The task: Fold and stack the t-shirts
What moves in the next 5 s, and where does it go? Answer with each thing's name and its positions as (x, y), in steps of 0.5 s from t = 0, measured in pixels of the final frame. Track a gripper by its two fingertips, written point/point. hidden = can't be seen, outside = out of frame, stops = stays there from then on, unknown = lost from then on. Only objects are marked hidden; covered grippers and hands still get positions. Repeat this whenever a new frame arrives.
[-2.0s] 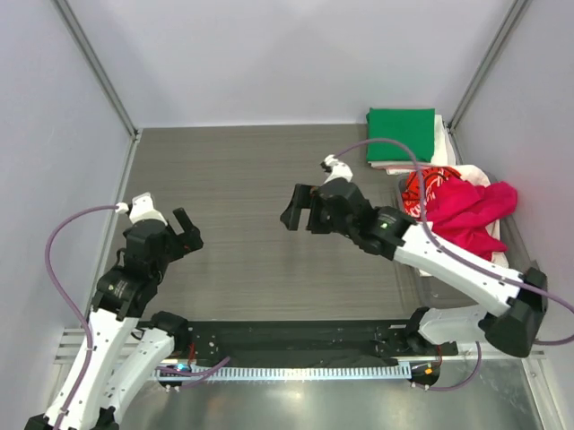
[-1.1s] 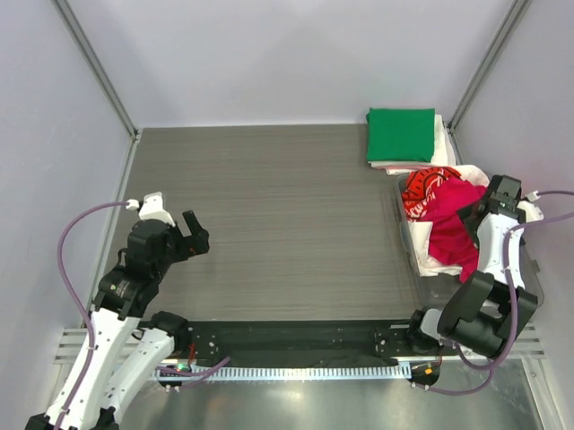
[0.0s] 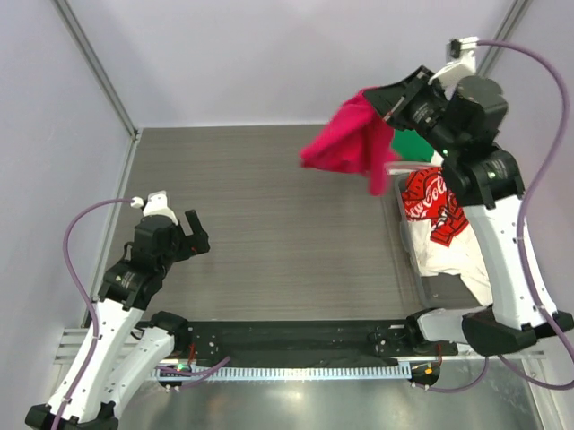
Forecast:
red t-shirt: (356, 142) (289, 227) (266, 256) (266, 256) (266, 256) (276, 258) (292, 261) (327, 254) (334, 251) stops
robot's left gripper: (174, 242)/(206, 233) (165, 244)/(198, 233) (159, 243)/(192, 229) (170, 259)/(193, 239) (116, 259)/(141, 231) (115, 265)/(141, 237) (117, 266)/(143, 238) stops
robot's right gripper: (371, 92)/(371, 92) (361, 189)/(389, 204) (317, 232)/(347, 239) (281, 280)/(312, 278) (187, 247)/(217, 238) (213, 256)/(230, 248) (272, 260)/(272, 260) (266, 269)/(284, 261) (252, 308)/(266, 299) (253, 306)/(265, 298) (259, 300)/(267, 296)

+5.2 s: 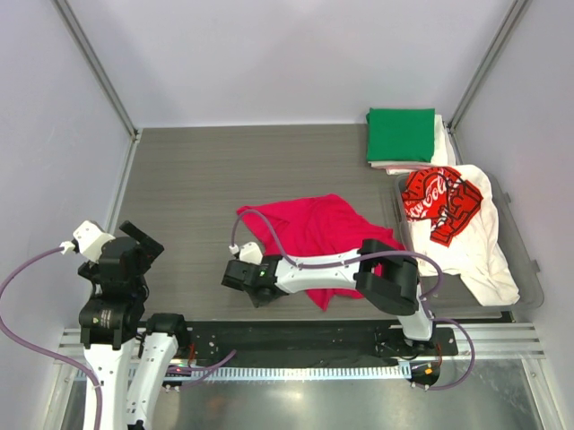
red t-shirt: (334, 251) (338, 248) (341, 246) (340, 249) (340, 249) (339, 247) (338, 246) (300, 223) (280, 224) (261, 241) (280, 245)
robot's left gripper: (120, 264)/(146, 237) (124, 261)/(151, 236) (175, 231)/(200, 216) (218, 229)/(238, 220) (228, 214)/(244, 206) (240, 209)/(249, 205) (240, 199)/(240, 199) (181, 144)/(181, 144) (65, 166)/(65, 166) (114, 123)/(114, 123) (154, 199)/(174, 189)
robot's right gripper: (263, 299)/(267, 296) (276, 290)/(276, 290) (371, 185)/(371, 185) (382, 207)/(382, 207) (383, 213)/(383, 213) (378, 216)/(378, 216) (379, 209)/(379, 209) (394, 159)/(394, 159) (480, 170)/(480, 170) (415, 77)/(415, 77) (333, 149)/(359, 154)

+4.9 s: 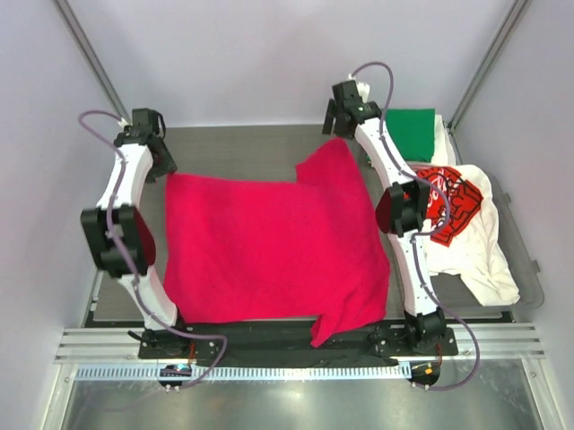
red t-shirt: (280, 245) (280, 245) (278, 234) (275, 218) (273, 204) stops
robot's left gripper: (156, 179)/(168, 173) (154, 196)/(175, 181) (175, 221)/(192, 209) (173, 197)/(190, 185) (162, 185)/(181, 169) (156, 259)/(168, 238) (166, 275)/(171, 264) (168, 259)/(168, 259) (170, 256)/(170, 256) stops
robot's right gripper: (330, 131)/(355, 136) (330, 153)/(359, 160) (331, 200)/(358, 206) (323, 163)/(347, 171) (317, 155)/(343, 163) (351, 219)/(377, 234) (358, 238)/(383, 254) (359, 245)/(384, 261) (355, 255)/(370, 265) (338, 259)/(350, 267) (353, 268)/(353, 268)

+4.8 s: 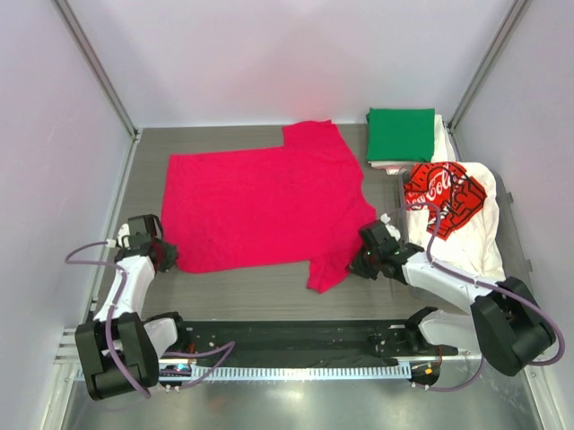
red t-shirt: (273, 204) (272, 196) (272, 186) (272, 184) (272, 184) stops
robot's left gripper: (174, 258)/(174, 258) (167, 232)/(167, 232) (174, 221)/(174, 221) (170, 213)/(181, 203) (154, 225)/(172, 209) (162, 247)/(181, 232) (167, 247)/(186, 232) stops
robot's right gripper: (349, 268)/(349, 269) (350, 222)/(350, 222) (346, 190)/(346, 191) (339, 178)/(359, 187) (336, 201)/(354, 210) (338, 204)/(354, 212) (340, 198)/(340, 198) (302, 135)/(321, 149) (347, 172)/(366, 183) (354, 178)/(368, 183) (361, 186)/(361, 186)

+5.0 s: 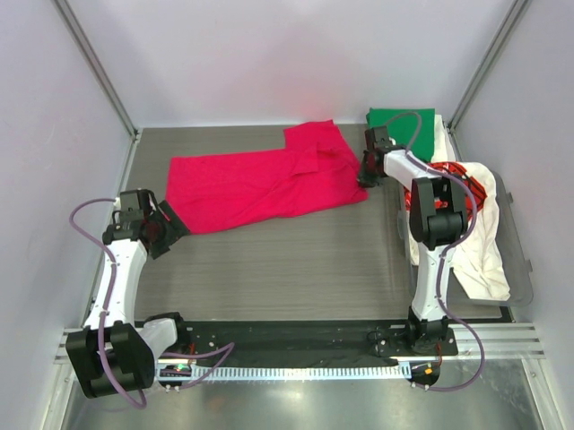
red t-shirt: (268, 181) (277, 186) (287, 197) (287, 197) (285, 200) (277, 216) (277, 223) stops
robot's left gripper: (170, 247)/(188, 232) (165, 247)/(183, 232) (170, 246)/(185, 230) (172, 233)/(182, 219) (172, 223)/(172, 223) (155, 264)/(160, 250) (151, 258)/(169, 231) (169, 255)/(194, 235) stops
robot's right gripper: (361, 186)/(361, 186) (378, 200)/(378, 200) (378, 246)/(378, 246) (377, 246)/(377, 246) (379, 245)/(379, 245) (385, 249)/(386, 249) (372, 217)/(396, 232) (339, 137)/(361, 145) (330, 142)/(348, 145) (335, 147)/(342, 147) (337, 151)/(337, 151)

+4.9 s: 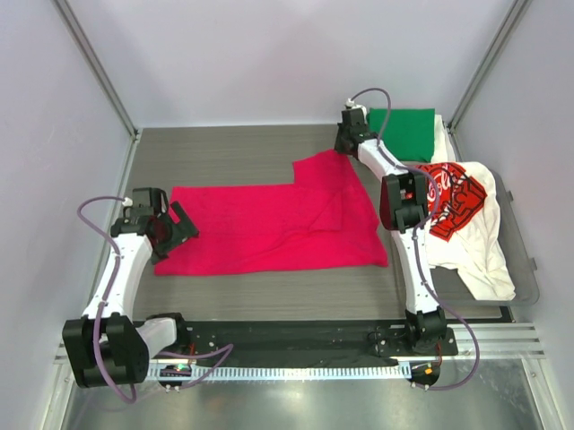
red t-shirt: (277, 223) (277, 223) (277, 223) (277, 223) (277, 223) (276, 224) (273, 227) (271, 232) (271, 237) stops
robot's left gripper: (169, 255)/(195, 236) (161, 188)/(181, 171) (165, 191)/(180, 179) (167, 192)/(179, 182) (173, 191)/(181, 185) (178, 190)/(178, 190) (177, 195)/(177, 195) (176, 208)/(176, 208) (169, 210)/(169, 210) (167, 218)/(167, 217) (150, 231)/(172, 218)
robot's right gripper: (338, 149)/(338, 149) (334, 156)/(334, 156) (334, 156)/(334, 156) (334, 156)/(334, 156) (335, 156)/(335, 156) (331, 163)/(331, 163) (331, 164)/(331, 164) (348, 192)/(348, 192) (363, 212)/(363, 212) (374, 234)/(374, 234) (382, 243)/(386, 245)

